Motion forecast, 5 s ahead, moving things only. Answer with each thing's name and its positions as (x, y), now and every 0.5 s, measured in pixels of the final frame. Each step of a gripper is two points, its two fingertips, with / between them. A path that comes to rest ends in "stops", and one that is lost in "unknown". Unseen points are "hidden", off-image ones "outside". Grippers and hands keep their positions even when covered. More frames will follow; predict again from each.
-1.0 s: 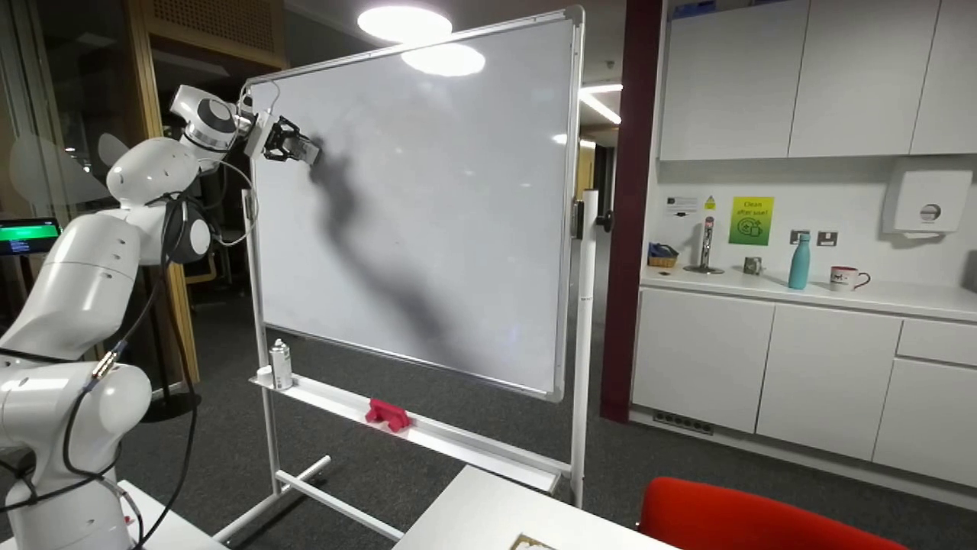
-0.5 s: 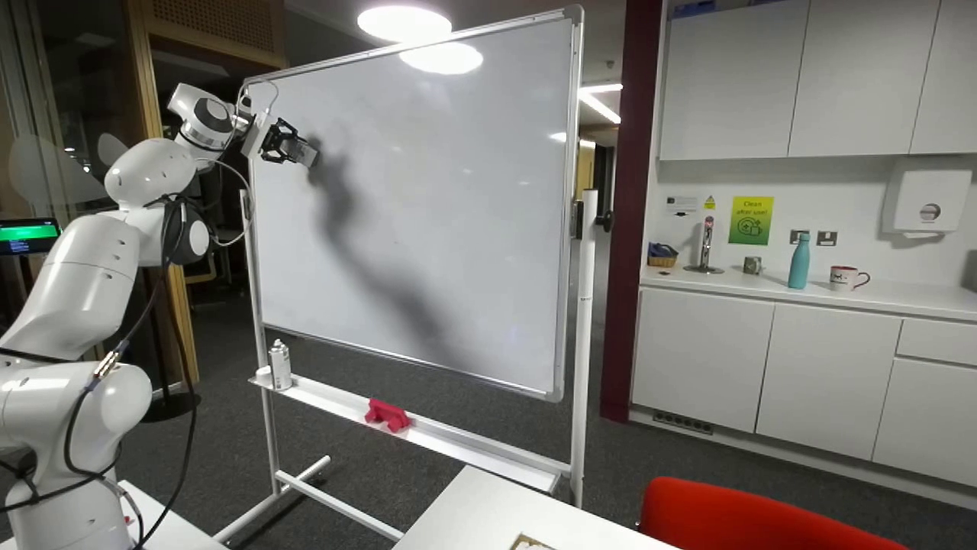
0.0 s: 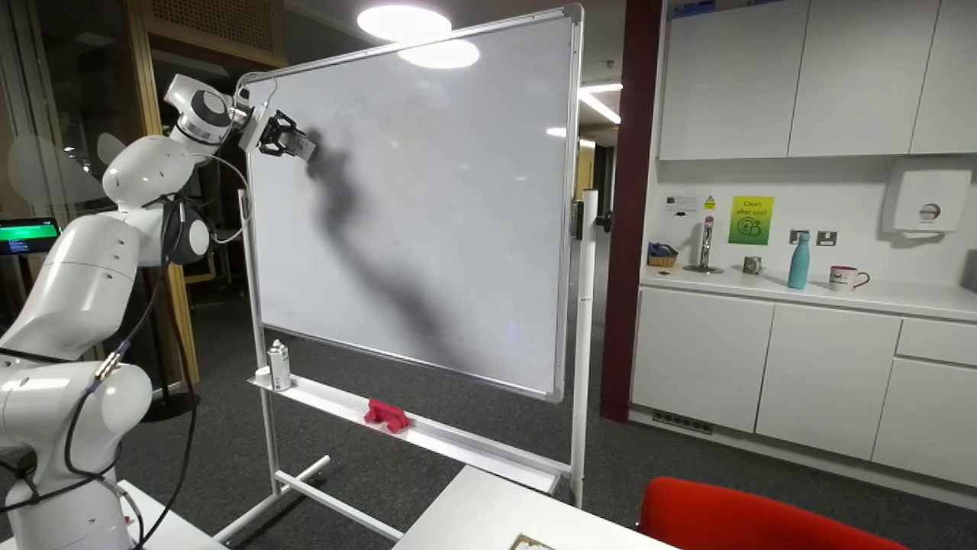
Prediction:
grey whiteboard eraser: (302, 145) (304, 134) (303, 130) (301, 127) (308, 131) (310, 138) (307, 146) (295, 148) (283, 149) (270, 148) (257, 147)
gripper: (307, 137)/(300, 152) (309, 123)/(303, 139) (306, 120)/(300, 137) (303, 116)/(298, 133) (311, 120)/(306, 137) (314, 129)/(309, 145) (311, 136)/(305, 152) (296, 140)/(288, 154) (287, 142)/(278, 155) (277, 144)/(267, 156) (265, 146)/(255, 157)

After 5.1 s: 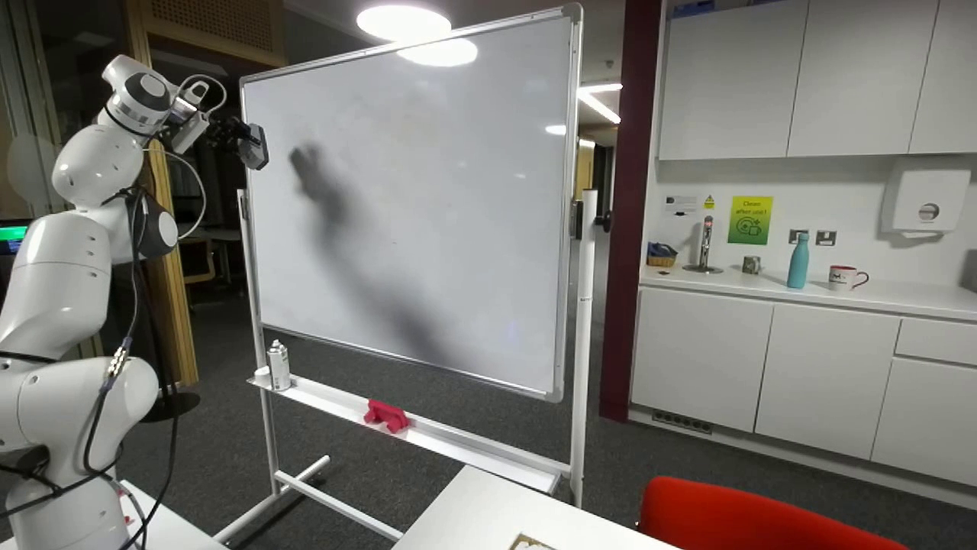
grey whiteboard eraser: (253, 147) (255, 144) (256, 147) (245, 157) (229, 154) (223, 150) (226, 150) (232, 144) (231, 149) stops
gripper: (263, 146)/(253, 156) (264, 145)/(254, 153) (264, 147)/(255, 156) (254, 160)/(245, 169) (236, 156)/(227, 163) (228, 153)/(218, 155) (229, 155)/(221, 156) (233, 149)/(228, 150) (233, 149)/(228, 150) (232, 161)/(225, 162) (233, 161)/(225, 162)

